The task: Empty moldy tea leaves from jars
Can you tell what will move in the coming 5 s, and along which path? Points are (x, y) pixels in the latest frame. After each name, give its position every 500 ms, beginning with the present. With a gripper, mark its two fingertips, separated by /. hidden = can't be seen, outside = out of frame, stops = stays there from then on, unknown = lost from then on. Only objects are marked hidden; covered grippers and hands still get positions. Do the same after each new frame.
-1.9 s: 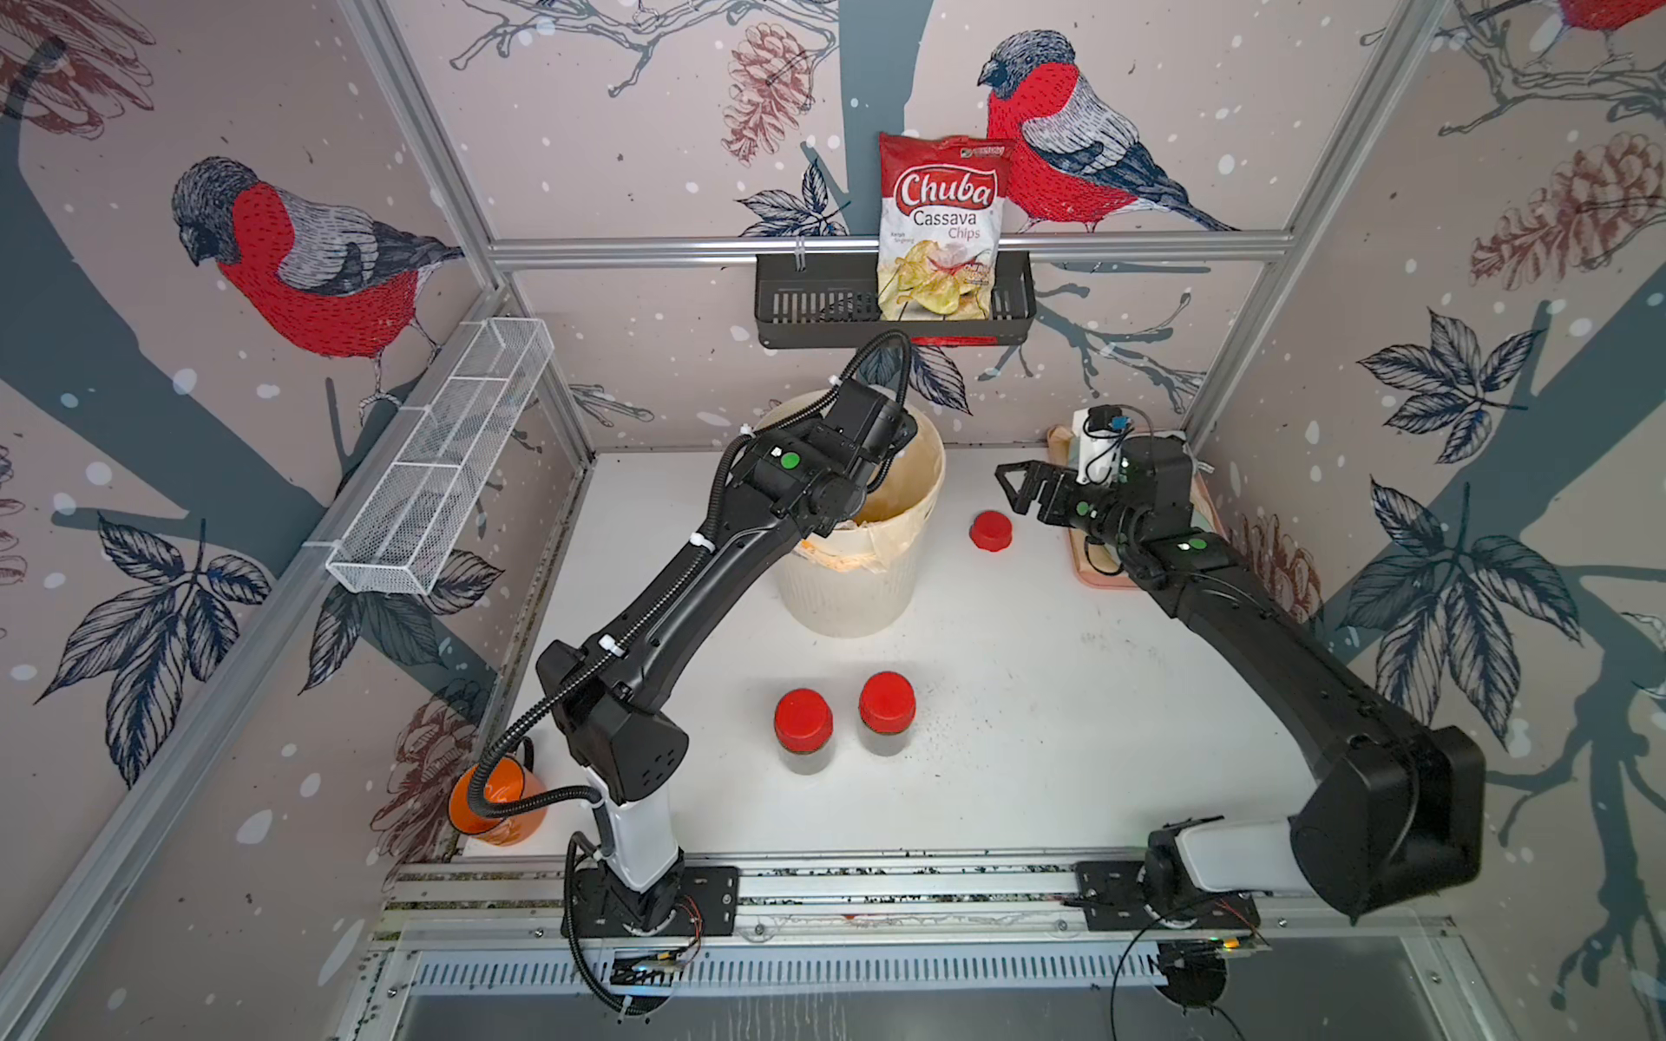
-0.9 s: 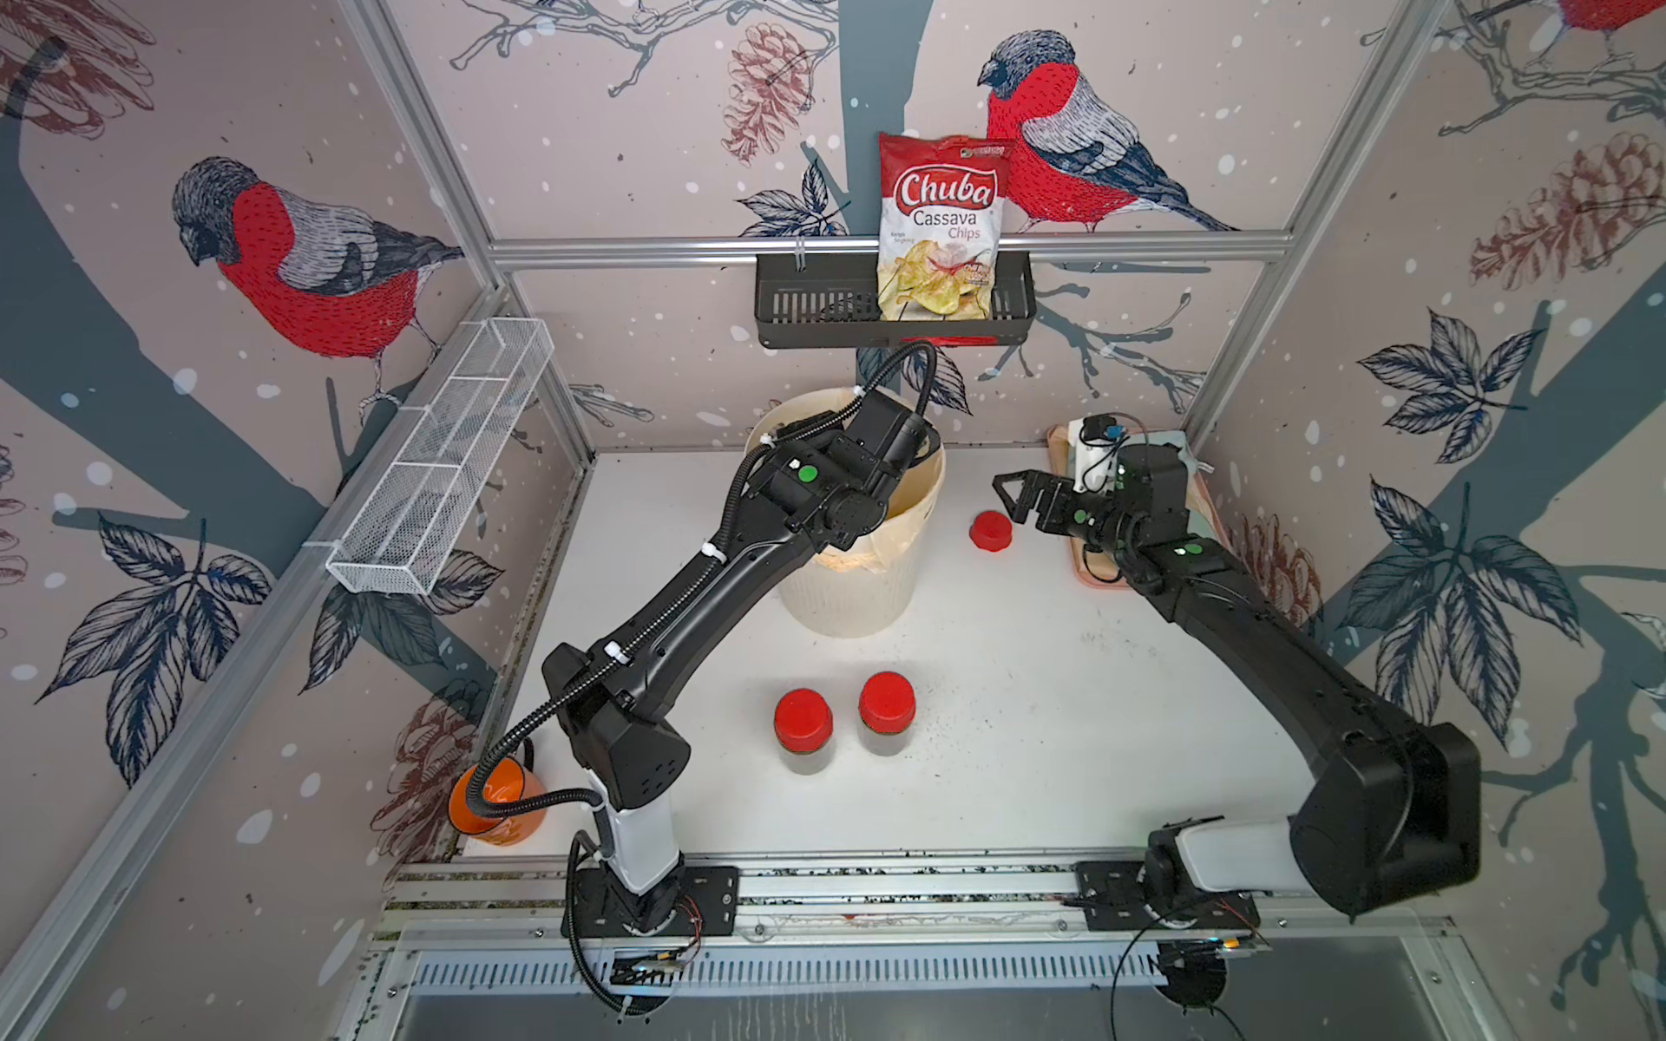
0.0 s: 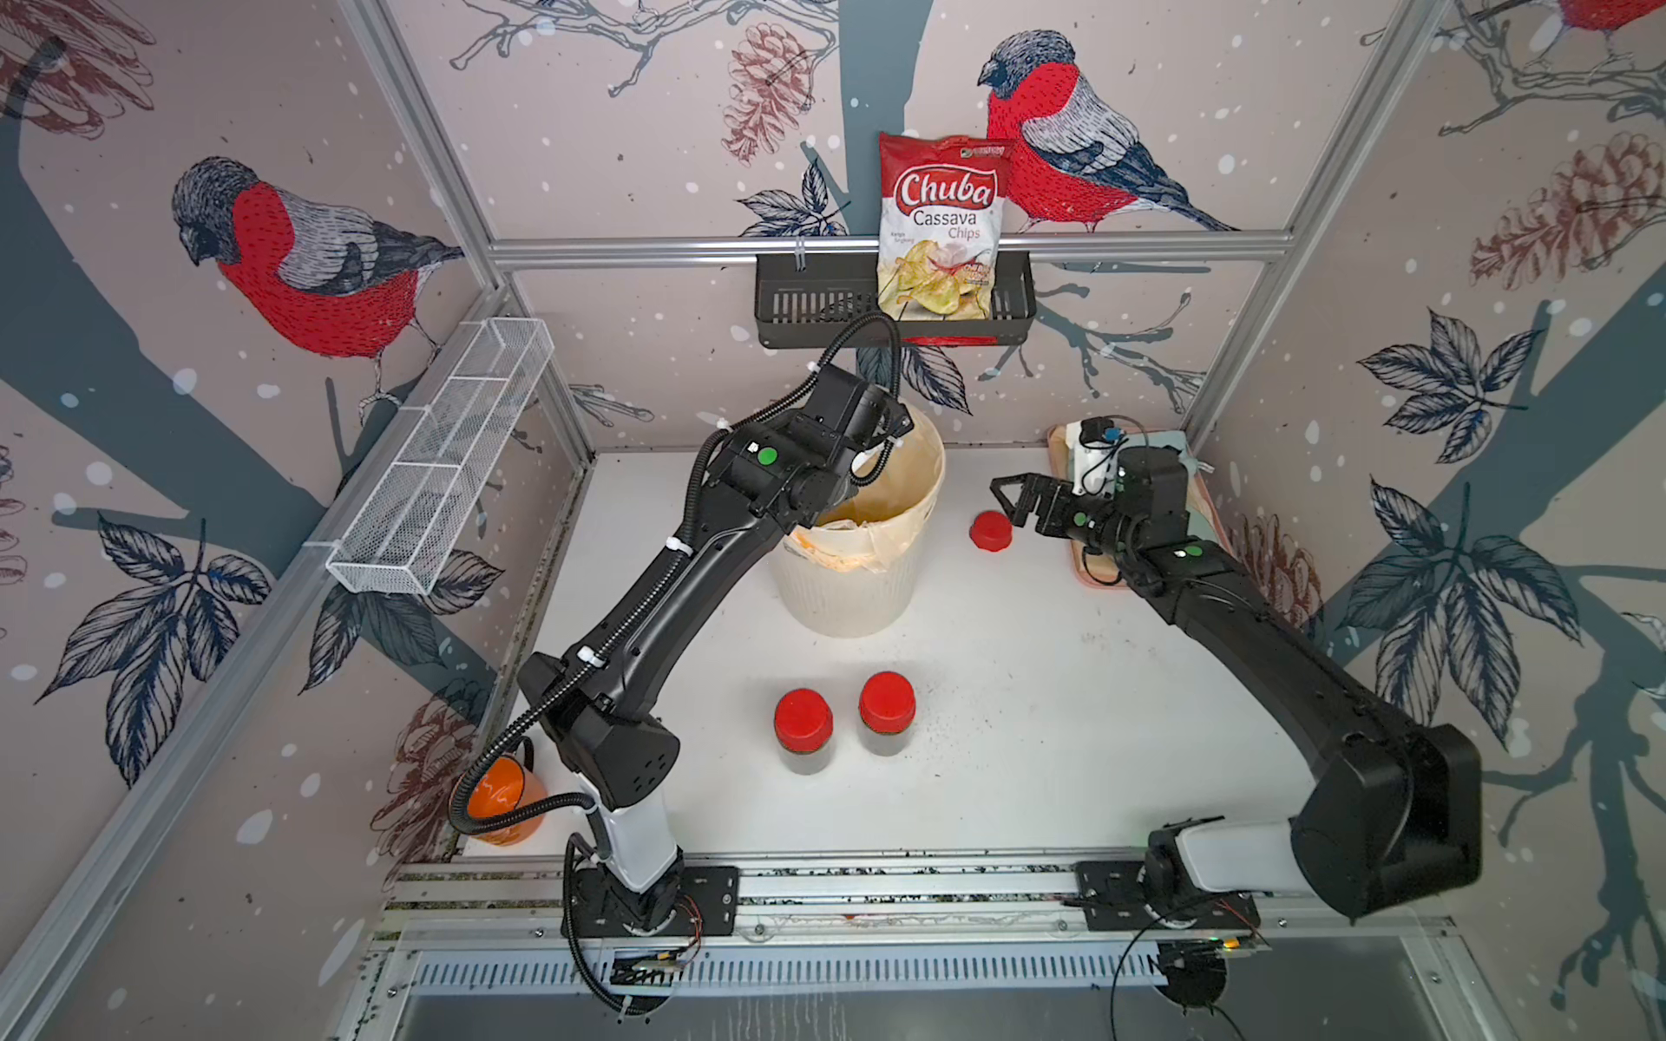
clear lidless jar: (882, 416) (870, 385) (860, 358) (849, 323) (844, 330) (842, 350) (838, 366) (844, 386) hidden hidden (802, 424)
robot's left gripper: (795, 425)/(820, 475) (800, 414)/(832, 463) (780, 378)/(820, 422) (769, 325)/(816, 370) (778, 335)/(820, 385) (788, 391)/(828, 436) (779, 417)/(820, 457) (760, 416)/(799, 458) (775, 401)/(797, 451) (806, 389)/(818, 444) (798, 416)/(803, 470)
robot's right gripper: (994, 484)/(1041, 492) (992, 482)/(1038, 489) (992, 481)/(1037, 488) (992, 481)/(1037, 487) (988, 480)/(1033, 486) (989, 488)/(1034, 493) (982, 497)/(1025, 503) (975, 502)/(1018, 508) (975, 508)/(1018, 513) stops

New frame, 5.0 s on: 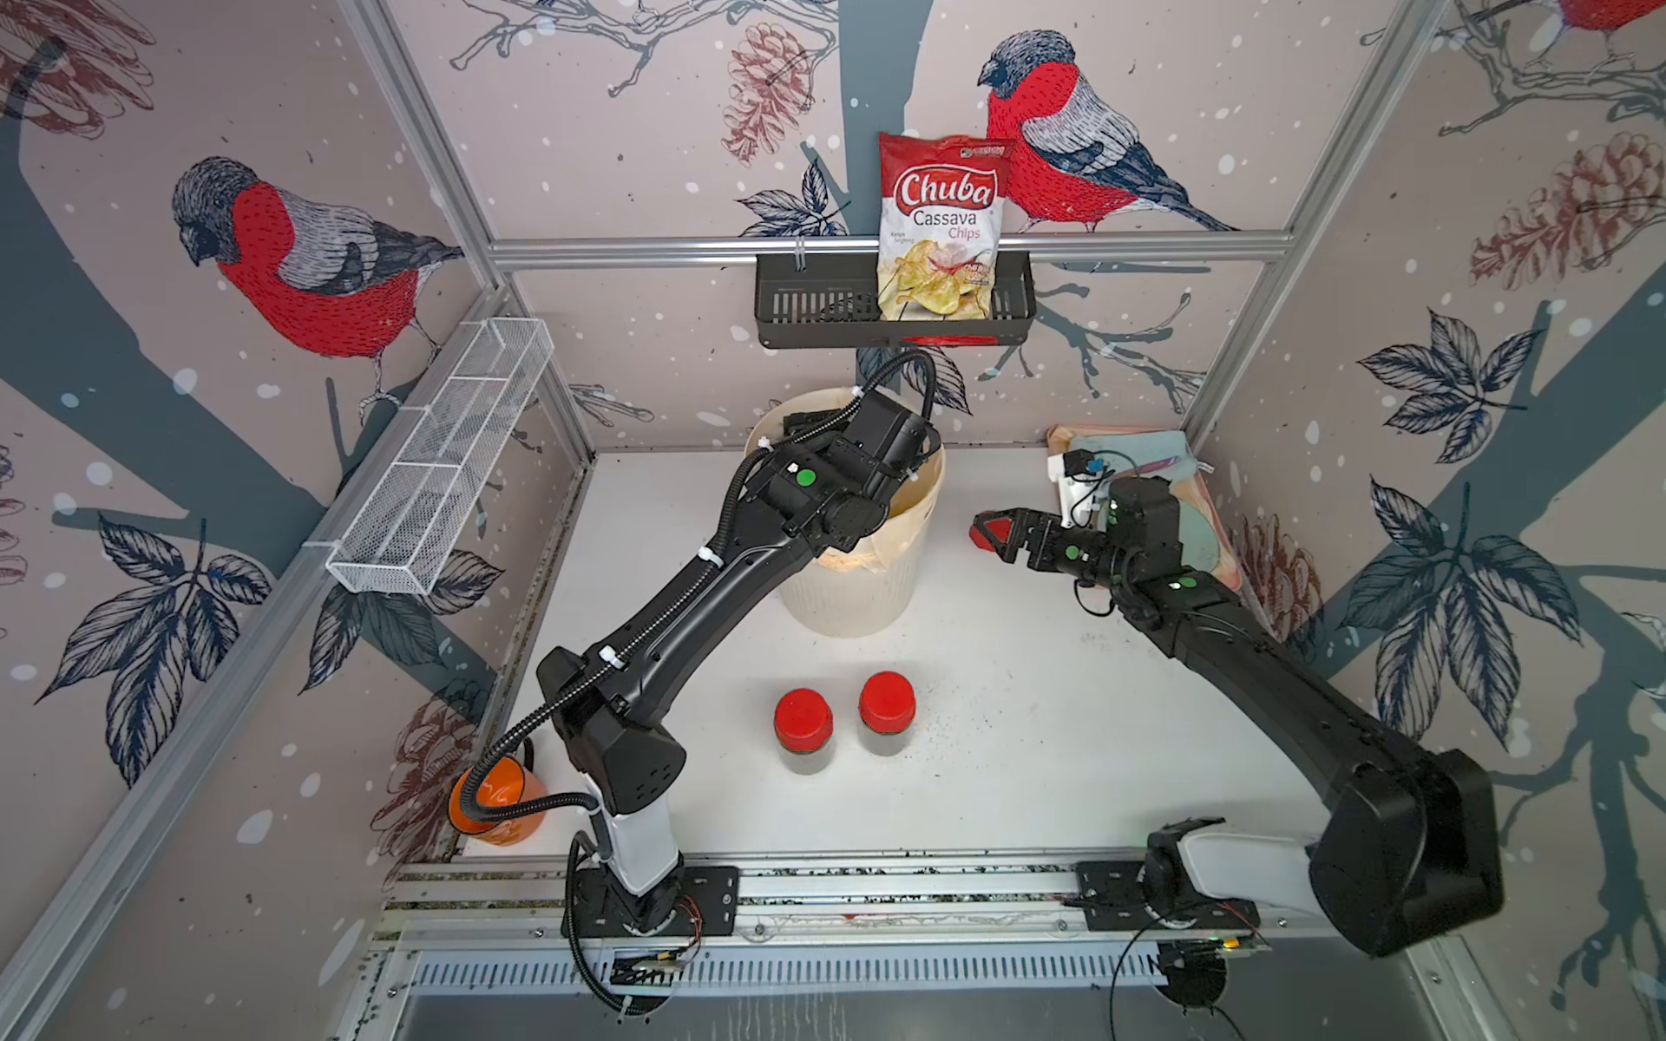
robot's left gripper: (798, 416)/(803, 470) (799, 417)/(804, 473) (796, 415)/(797, 470) (803, 393)/(794, 448) (813, 395)/(799, 449) (826, 395)/(808, 448) (834, 413)/(817, 466) (819, 416)/(803, 469) (821, 412)/(805, 465) (829, 418)/(813, 471) (839, 421)/(819, 473)

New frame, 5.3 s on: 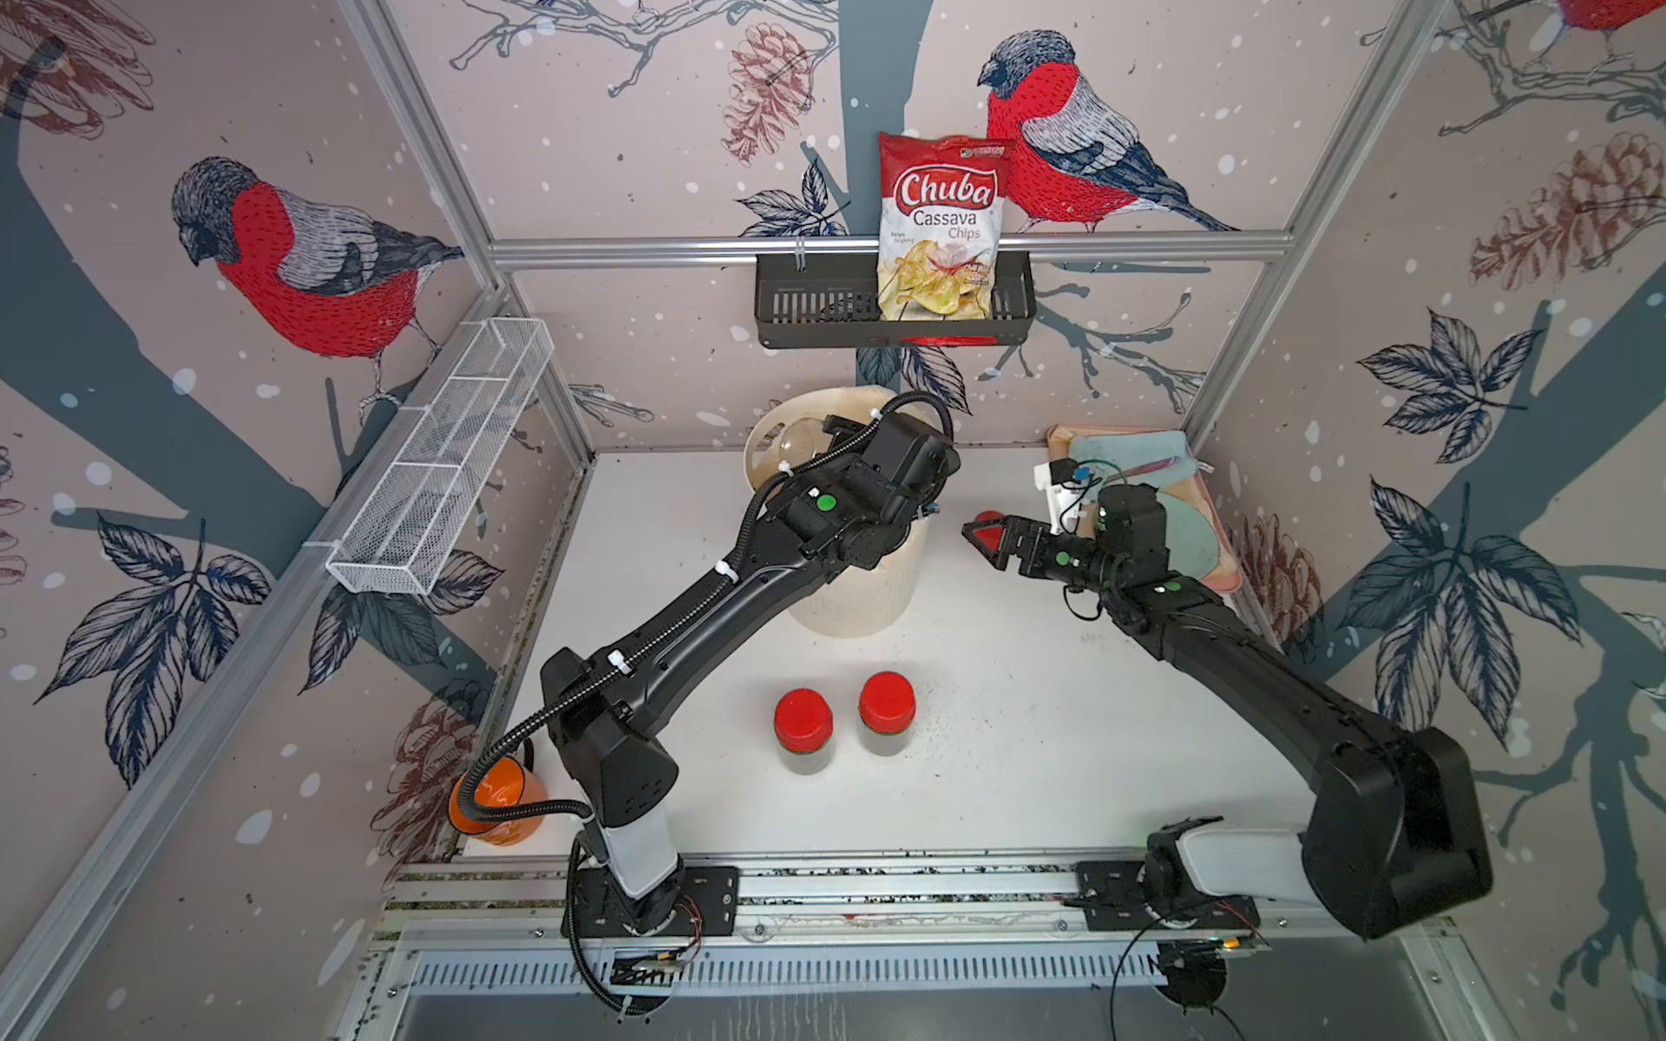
clear lidless jar: (812, 440) (815, 432) (812, 419) (811, 418) (812, 421) (812, 428) (812, 428) (812, 417) hidden (878, 463) (874, 471)
robot's left gripper: (833, 419)/(811, 470) (836, 408)/(816, 461) (823, 409)/(805, 463) (831, 425)/(811, 477) (836, 421)/(819, 474) (837, 412)/(820, 466) (845, 399)/(831, 454) (818, 405)/(809, 459) (810, 389)/(816, 446) (818, 422)/(836, 478) (830, 440)/(850, 496)
robot's right gripper: (964, 529)/(1000, 536) (963, 531)/(998, 537) (962, 531)/(996, 537) (960, 532)/(995, 537) (959, 533)/(994, 538) (958, 533)/(993, 538) (957, 533)/(992, 539) (958, 531)/(993, 537) (965, 528)/(996, 532) (971, 489)/(982, 475) (929, 497)/(934, 472)

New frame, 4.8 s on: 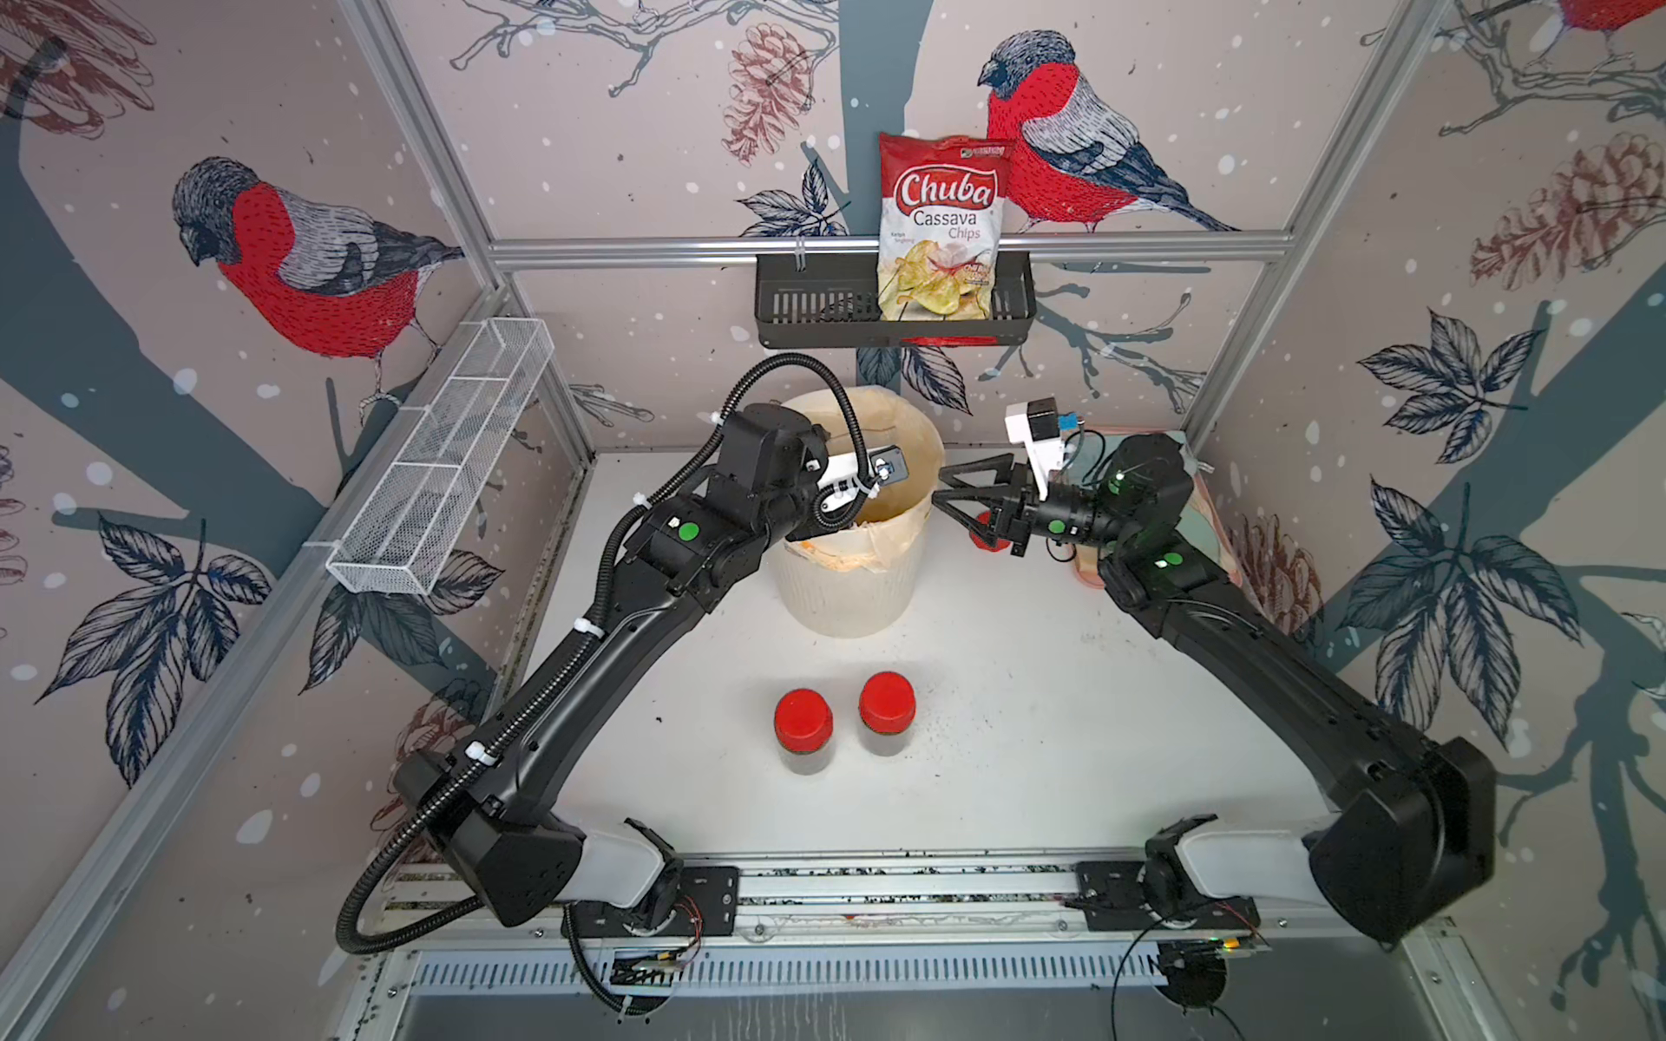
clear lidless jar: (875, 468) (872, 476) (869, 479) (867, 481) (867, 486) (867, 492) (864, 492) (862, 484) (940, 375) (994, 423) (1000, 486)
robot's left gripper: (828, 436)/(847, 492) (833, 445)/(853, 501) (835, 447)/(854, 504) (832, 448)/(852, 504) (832, 450)/(850, 507) (833, 459)/(849, 516) (831, 453)/(849, 511) (826, 431)/(855, 505) (799, 434)/(841, 508) (764, 404)/(832, 462) (729, 410)/(810, 449)
robot's right gripper: (935, 495)/(941, 473) (917, 490)/(921, 463) (895, 484)/(898, 457) (882, 489)/(881, 469) (877, 494)/(876, 480) (876, 499)/(875, 495) (878, 492)/(877, 488) (882, 468)/(882, 465) (960, 390)/(962, 387) (1037, 400)/(1041, 399) (984, 474)/(988, 473)

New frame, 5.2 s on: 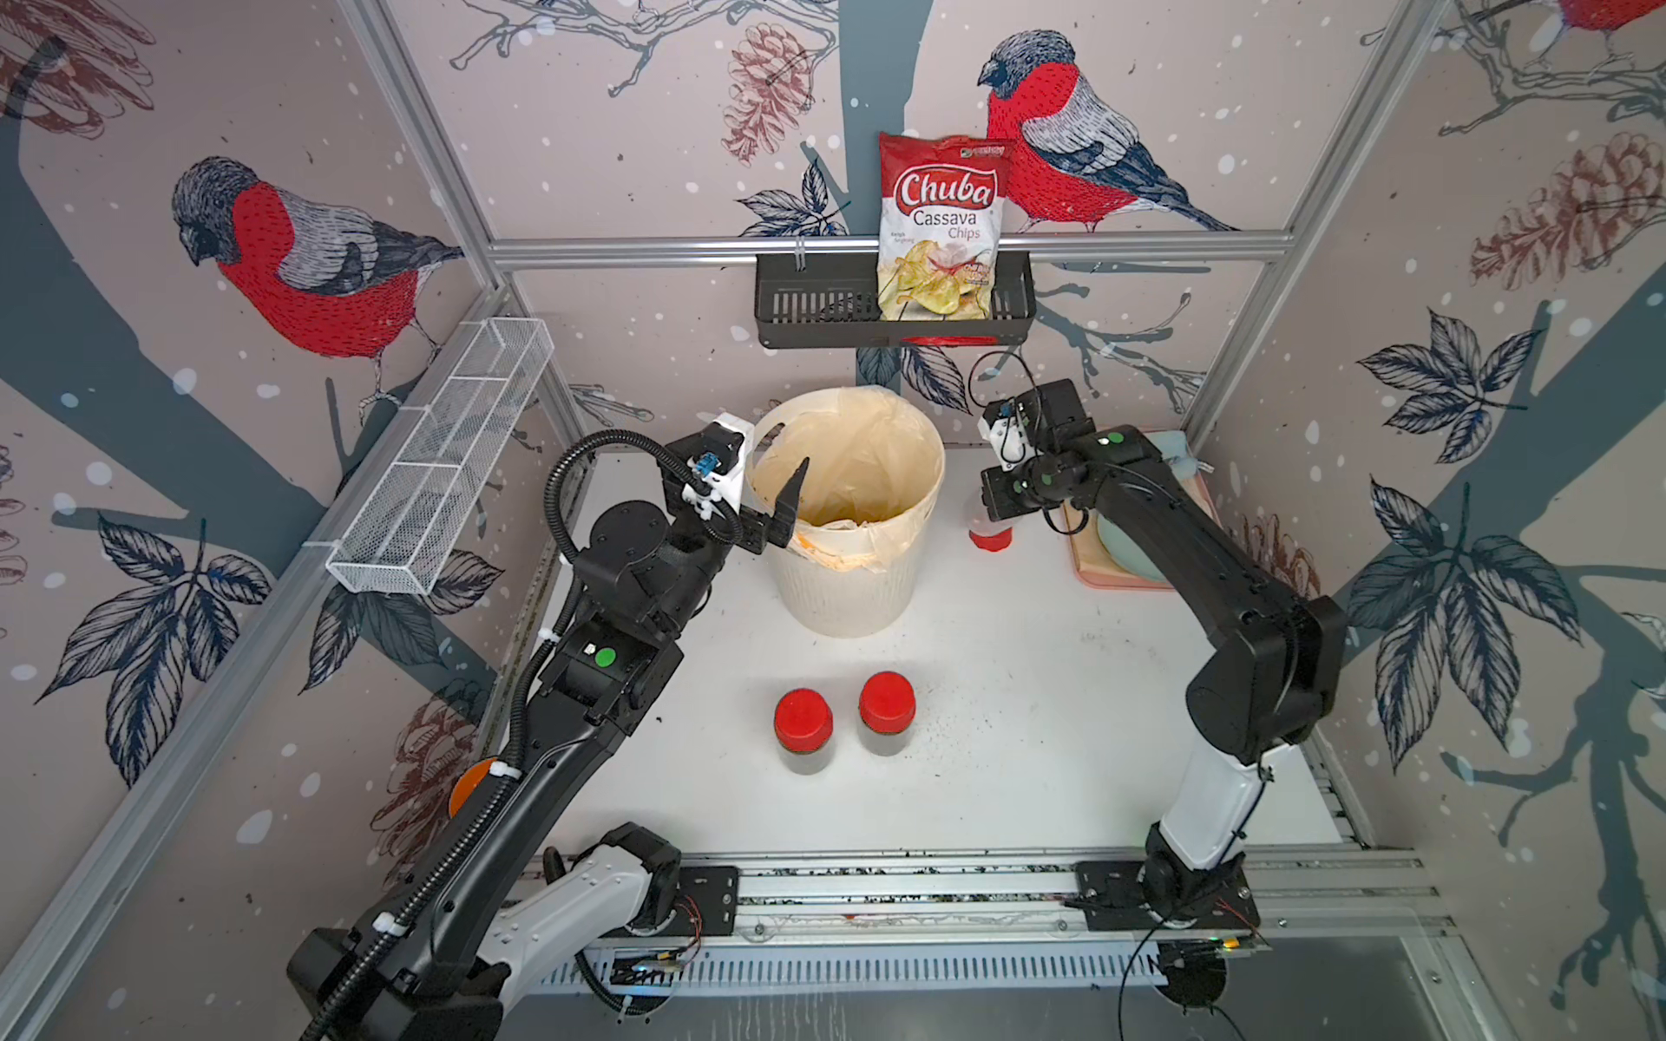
clear lidless jar: (989, 515) (987, 562) stops
robot's left gripper: (722, 423)/(803, 459) (714, 426)/(796, 460) (718, 426)/(800, 461) (721, 423)/(802, 459) (717, 423)/(799, 457) (703, 423)/(788, 452) (699, 423)/(785, 451) (696, 427)/(783, 453) (675, 457)/(762, 473) (679, 470)/(764, 484) (693, 473)/(774, 493)
robot's right gripper: (983, 500)/(986, 499) (979, 561)/(983, 560) (966, 573)/(984, 569) (960, 552)/(997, 544) (961, 540)/(1017, 527) (888, 661)/(931, 614) (861, 697)/(903, 648) (862, 722)/(903, 672) (862, 726)/(900, 680) (865, 719)/(898, 681) (871, 708)/(899, 675)

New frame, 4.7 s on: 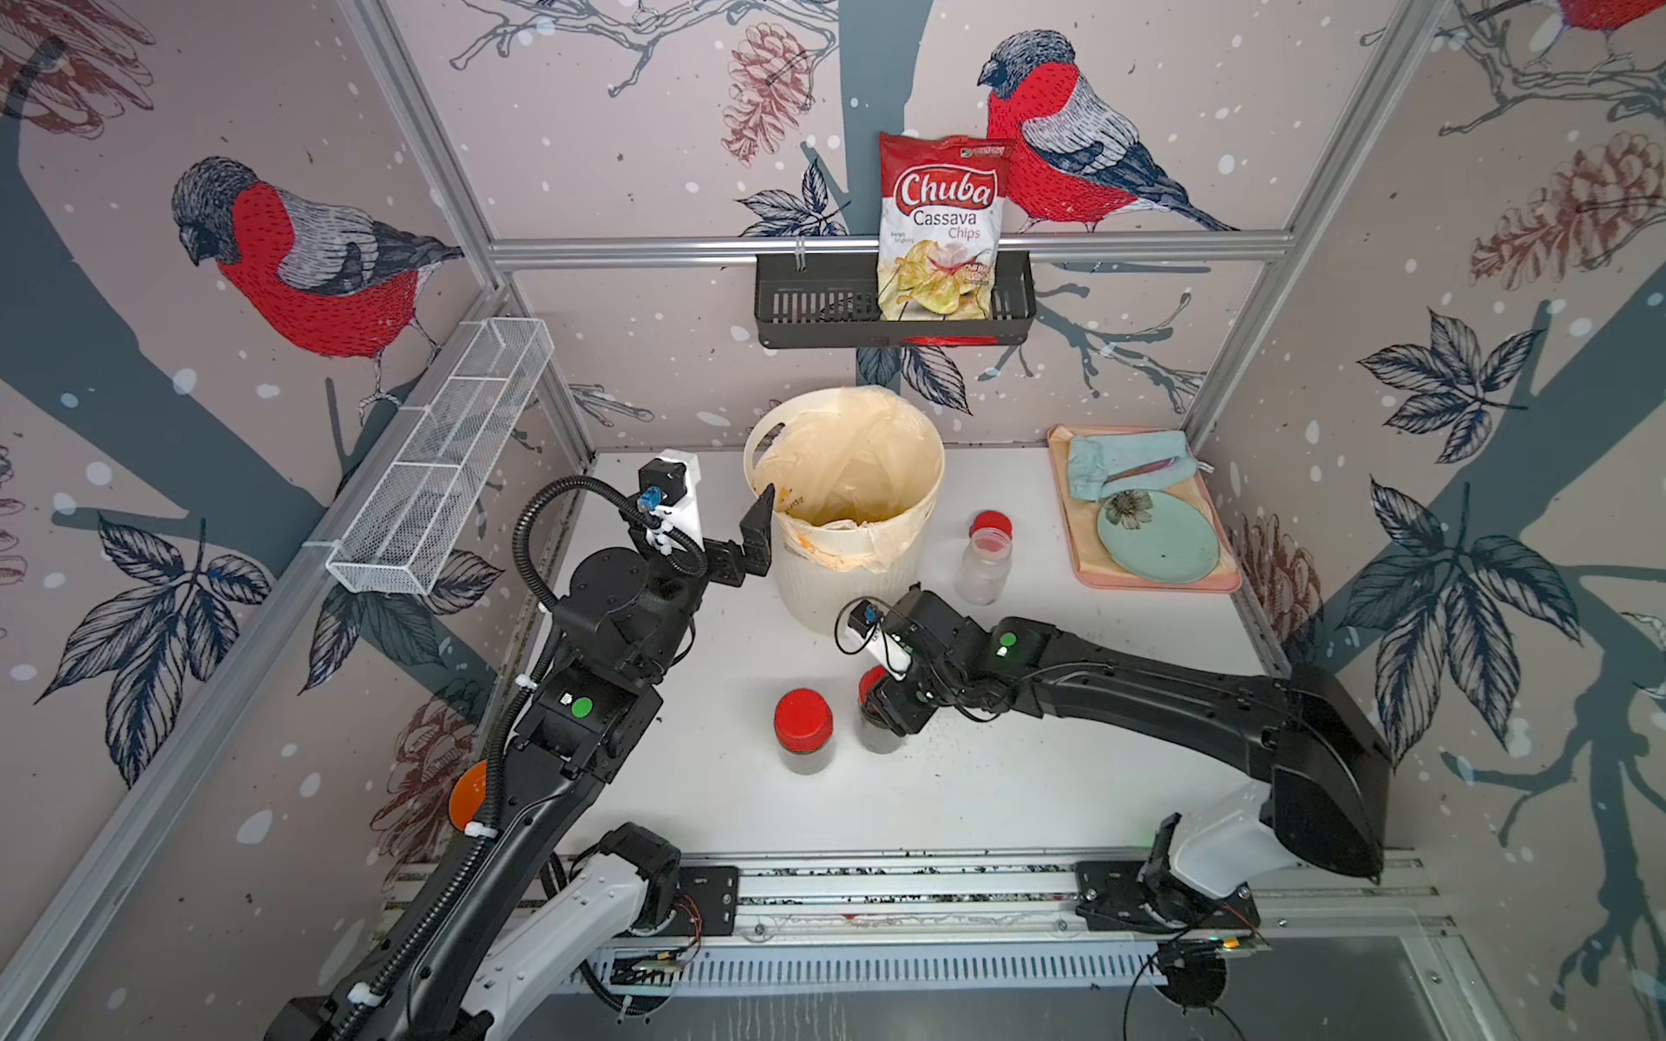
red-lidded jar of tea leaves: (885, 710) (895, 700) (906, 630) (914, 560) (899, 516) (869, 501) (845, 505) stops
robot's left gripper: (685, 471)/(769, 487) (692, 469)/(772, 493) (747, 447)/(806, 510) (803, 457)/(832, 535) (817, 476)/(835, 553) (821, 475)/(836, 550) (826, 484)/(839, 554) (836, 494)/(848, 563) (836, 505)/(845, 560) stops
robot's right gripper: (867, 710)/(894, 679) (874, 702)/(904, 669) (898, 632)/(928, 600) (914, 564)/(940, 527) (905, 519)/(928, 481) (878, 504)/(896, 463) (857, 514)/(869, 470) (858, 519)/(867, 473) (859, 526)/(867, 480) (860, 529)/(874, 464) (864, 525)/(881, 456)

